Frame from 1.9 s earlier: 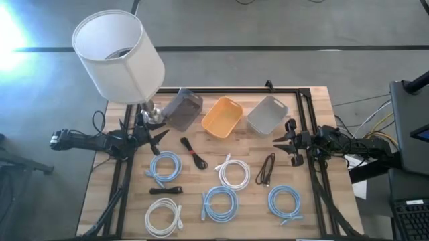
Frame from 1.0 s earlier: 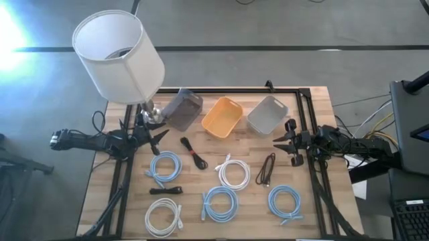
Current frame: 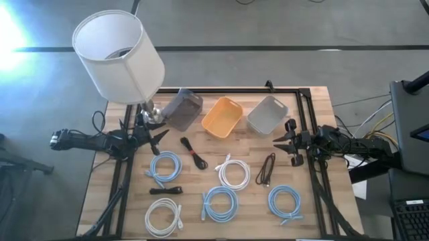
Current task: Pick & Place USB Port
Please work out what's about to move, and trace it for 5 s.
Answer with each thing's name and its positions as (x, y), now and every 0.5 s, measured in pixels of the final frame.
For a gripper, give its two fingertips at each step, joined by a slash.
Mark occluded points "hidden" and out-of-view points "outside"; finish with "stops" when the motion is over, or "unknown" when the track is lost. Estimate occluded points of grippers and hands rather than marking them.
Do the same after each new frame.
coiled light blue cable: (164, 168) (164, 168) (164, 168) (164, 168) (164, 168) (164, 168) (164, 168) (164, 168) (166, 169) (173, 164) (183, 151)
robot's left gripper: (166, 125)/(169, 130) (166, 125)/(169, 130) (169, 130)/(171, 135) (168, 125)/(170, 131) (174, 124)/(176, 134) (175, 132)/(177, 141) (169, 142)/(171, 150) (164, 148)/(166, 156) (164, 153)/(166, 158) (171, 152)/(171, 153) (182, 132)/(182, 133)
robot's right gripper: (273, 145)/(273, 142) (273, 145)/(273, 142) (276, 142)/(276, 139) (279, 137)/(278, 131) (272, 134)/(272, 126) (254, 139)/(253, 131) (246, 141)/(245, 133) (243, 143)/(243, 136) stops

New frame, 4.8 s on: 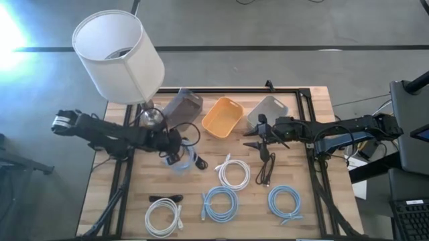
coiled light blue cable: (180, 157) (188, 143) (196, 129) (199, 121) (198, 114) (195, 106) (192, 102) (189, 103) (186, 104) (184, 104) (182, 105)
robot's left gripper: (177, 140)/(178, 141) (188, 126)/(189, 127) (189, 117)/(190, 118) (186, 114)/(187, 115) (183, 108)/(184, 108) (180, 102)/(181, 102) (177, 99)/(179, 99) (176, 100)/(177, 100) (173, 101)/(174, 101) (169, 98)/(171, 98) (167, 103)/(170, 103)

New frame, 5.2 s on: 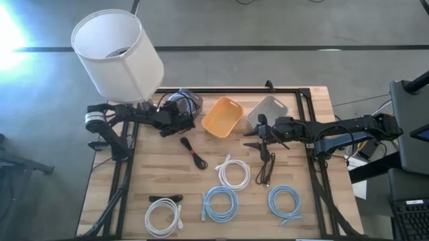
coiled light blue cable: (220, 204) (220, 204) (220, 204) (220, 204) (220, 204) (220, 204) (220, 204) (220, 204) (219, 205) (216, 203) (215, 167)
robot's left gripper: (167, 104)/(170, 105) (167, 104)/(173, 105) (175, 102)/(182, 104) (181, 105)/(187, 108) (178, 111)/(184, 115) (194, 129)/(199, 135) (209, 164)/(211, 172) (214, 187)/(214, 195) (215, 188)/(215, 194) (216, 187)/(216, 189) (209, 155)/(209, 155)

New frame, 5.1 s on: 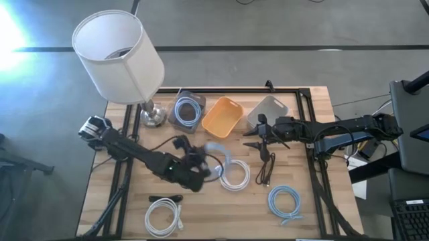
coiled light blue cable: (214, 159) (209, 131) (202, 114) (197, 108) (192, 104) (189, 104) stops
robot's left gripper: (206, 144)/(206, 144) (198, 118)/(198, 118) (186, 106)/(187, 106) (184, 102)/(184, 102) (181, 99)/(181, 99) (176, 100)/(176, 100) (173, 101)/(174, 101) (173, 103)/(173, 103) (172, 104)/(175, 104) (175, 102)/(179, 102) (171, 102)/(175, 103)

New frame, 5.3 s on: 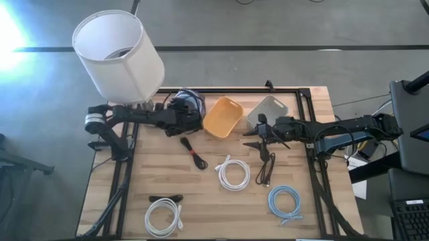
robot's left gripper: (176, 100)/(180, 101) (189, 106)/(192, 108) (188, 107)/(191, 108) (193, 110)/(196, 112) (195, 111)/(198, 113) (193, 111)/(196, 113) (192, 109)/(195, 111) (198, 114)/(201, 117) (204, 132)/(207, 135) (207, 144)/(208, 148) (206, 145)/(208, 149)
robot's right gripper: (243, 144)/(243, 136) (243, 144)/(243, 136) (243, 144)/(243, 136) (243, 144)/(243, 136) (243, 144)/(243, 136) (243, 144)/(243, 136) (243, 144)/(243, 136) (245, 145)/(244, 138) (249, 161)/(248, 153) (269, 184)/(267, 177) (282, 190)/(280, 183)

